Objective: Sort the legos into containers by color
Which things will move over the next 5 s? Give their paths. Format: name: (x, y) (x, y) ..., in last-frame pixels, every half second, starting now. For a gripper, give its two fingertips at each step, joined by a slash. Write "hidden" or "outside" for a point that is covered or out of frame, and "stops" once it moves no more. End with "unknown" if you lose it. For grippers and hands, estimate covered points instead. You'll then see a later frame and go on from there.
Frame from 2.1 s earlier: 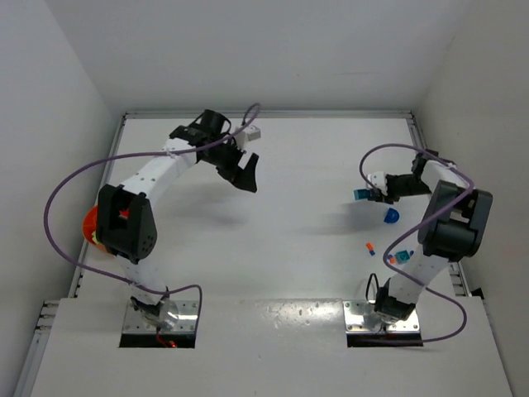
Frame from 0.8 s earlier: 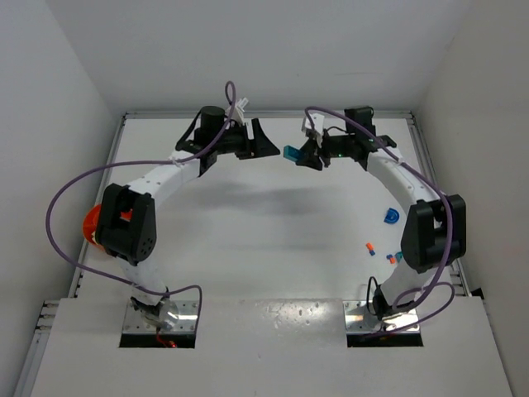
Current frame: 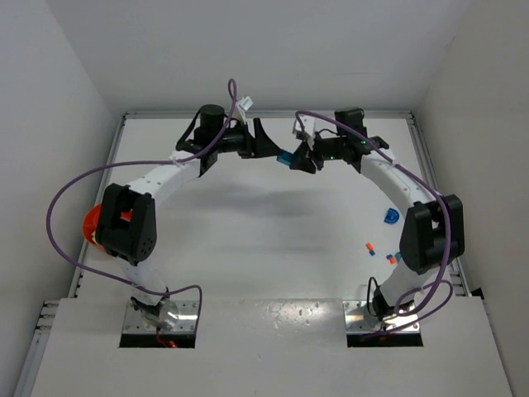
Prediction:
long teal lego brick: (286, 158) (282, 160) (266, 160) (206, 156) (144, 168) (101, 187) (76, 203) (84, 209) (88, 210) (89, 211) (91, 214)
robot's left gripper: (272, 152)/(283, 152) (280, 156)/(286, 156) (273, 157)/(278, 157) (198, 150)/(204, 150) (139, 165)/(147, 164) (85, 183)/(94, 181) (70, 201)/(78, 200) (80, 204)/(88, 204) (81, 205)/(89, 205) (84, 207)/(91, 208) (84, 209)/(95, 209)
robot's right gripper: (290, 166)/(292, 157) (285, 167)/(287, 157) (283, 168)/(287, 155) (296, 169)/(305, 151) (302, 168)/(314, 153) (302, 165)/(314, 151) (300, 167)/(311, 153) stops

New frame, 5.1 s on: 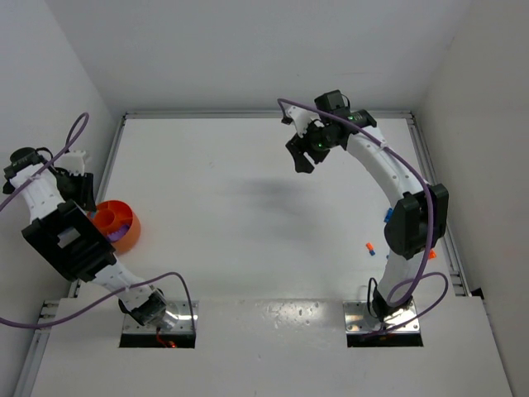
square teal lego brick: hidden hidden hidden hidden (403, 256) (403, 256) (403, 256) (403, 256) (403, 256) (403, 256) (376, 234)
robot's left gripper: (83, 209)/(96, 209) (72, 187)/(93, 189) (161, 148)/(183, 162) (193, 146)/(215, 159) (199, 150)/(220, 156) (205, 144)/(225, 148) (205, 145)/(225, 147) (205, 143)/(226, 145) (205, 143)/(226, 143) stops
robot's right gripper: (297, 170)/(308, 155) (305, 175)/(317, 160) (368, 193)/(384, 184) (385, 229)/(397, 218) (398, 236)/(407, 224) (397, 250)/(408, 241) (394, 259)/(411, 254) (392, 255)/(409, 250) (395, 257)/(410, 253) (397, 259)/(406, 257) (396, 234)/(403, 233)

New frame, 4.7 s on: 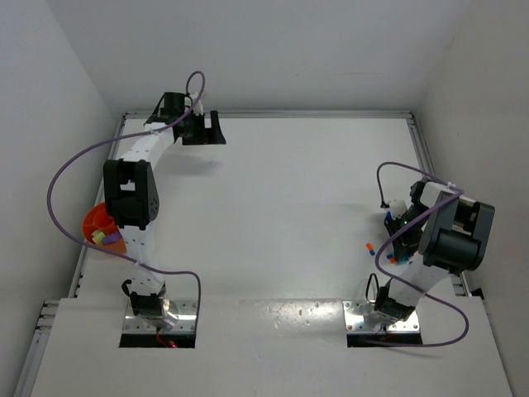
square teal lego brick: (403, 256) (362, 223) (321, 189) (280, 155) (274, 154) (270, 155) (267, 156) (231, 159) (191, 162) (151, 165) (115, 183)
robot's left gripper: (205, 143)/(225, 142) (212, 141)/(231, 142) (247, 130)/(261, 147) (262, 149)/(268, 171) (263, 148)/(267, 172) (266, 149)/(269, 168) (268, 150)/(270, 164) (267, 152)/(269, 162) (232, 144)/(238, 151) (147, 156)/(157, 154) (109, 187)/(118, 181)
robot's right gripper: (398, 260)/(405, 257) (389, 197)/(397, 195) (307, 159)/(311, 160) (277, 151)/(279, 154) (270, 155)/(271, 158) (266, 155)/(267, 159) (265, 153)/(265, 157) (263, 154)/(263, 158) (308, 142)/(320, 143) (334, 166)/(352, 158) (329, 167)/(347, 160)

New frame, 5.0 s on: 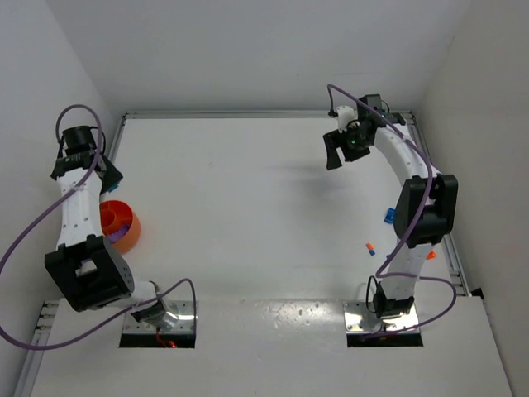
square teal lego brick: (112, 185) (100, 201) (98, 210) (95, 205) (96, 203) (99, 203) (101, 206) (103, 207) hidden hidden hidden
robot's left gripper: (107, 189)/(116, 182) (95, 206)/(103, 198) (92, 215)/(100, 207) (88, 206)/(95, 198) (91, 207)/(99, 199) (96, 211)/(104, 204) (95, 212)/(104, 204) (95, 204)/(107, 194) (141, 128)/(171, 125) (215, 131)/(241, 139) (216, 129)/(243, 138)
robot's right gripper: (329, 168)/(347, 160) (322, 166)/(339, 159) (319, 169)/(336, 161) (318, 169)/(334, 161) (316, 171)/(332, 163) (315, 172)/(332, 164) (314, 174)/(333, 163) (314, 175)/(334, 165) (334, 178)/(356, 168) (380, 213)/(408, 208) (378, 218)/(403, 226)

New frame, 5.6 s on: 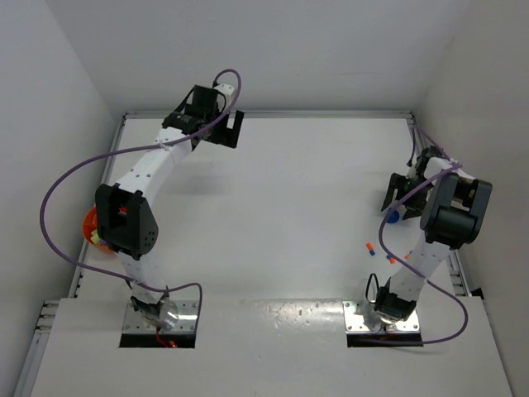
rounded blue lego piece: (392, 216) (392, 217) (382, 209) (352, 181) (317, 154) (304, 152) (298, 151) (295, 150) (295, 151) (271, 151) (210, 156)
robot's left gripper: (208, 132)/(235, 140) (206, 132)/(233, 140) (208, 140)/(234, 148) (238, 140)/(257, 145) (278, 146)/(290, 146) (290, 148)/(302, 149) (293, 154)/(302, 155) (289, 152)/(298, 153) (293, 152)/(295, 152) (272, 155)/(274, 156) (185, 164)/(187, 164)
robot's right gripper: (383, 210)/(403, 218) (387, 213)/(399, 218) (382, 217)/(391, 221) (349, 173)/(356, 179) (313, 150)/(317, 158) (301, 148)/(305, 156) (296, 146)/(299, 155) (292, 146)/(296, 155) (292, 146)/(295, 154) (301, 142)/(312, 161) (320, 152)/(338, 162)

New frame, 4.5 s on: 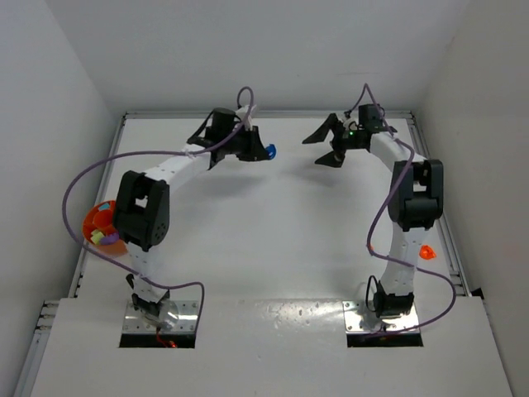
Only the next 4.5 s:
rounded blue lego piece: (269, 151) (206, 156) (142, 162) (118, 174) (117, 193) (119, 201) (121, 207) (122, 213) hidden hidden
robot's left gripper: (267, 155)/(269, 156) (181, 164)/(183, 164) (127, 166)/(129, 167) (107, 170)/(108, 173) (112, 198)/(111, 200) (113, 200)/(112, 202) (114, 201)/(113, 204) (115, 192)/(111, 200) (187, 133)/(190, 141) (232, 156)/(242, 163)
robot's right gripper: (304, 143)/(316, 161) (320, 153)/(338, 162) (318, 156)/(336, 164) (318, 155)/(337, 162) (328, 153)/(351, 156) (325, 157)/(350, 158) (326, 160)/(350, 161) (326, 162)/(350, 163) (358, 189)/(384, 187) (383, 242)/(399, 229)

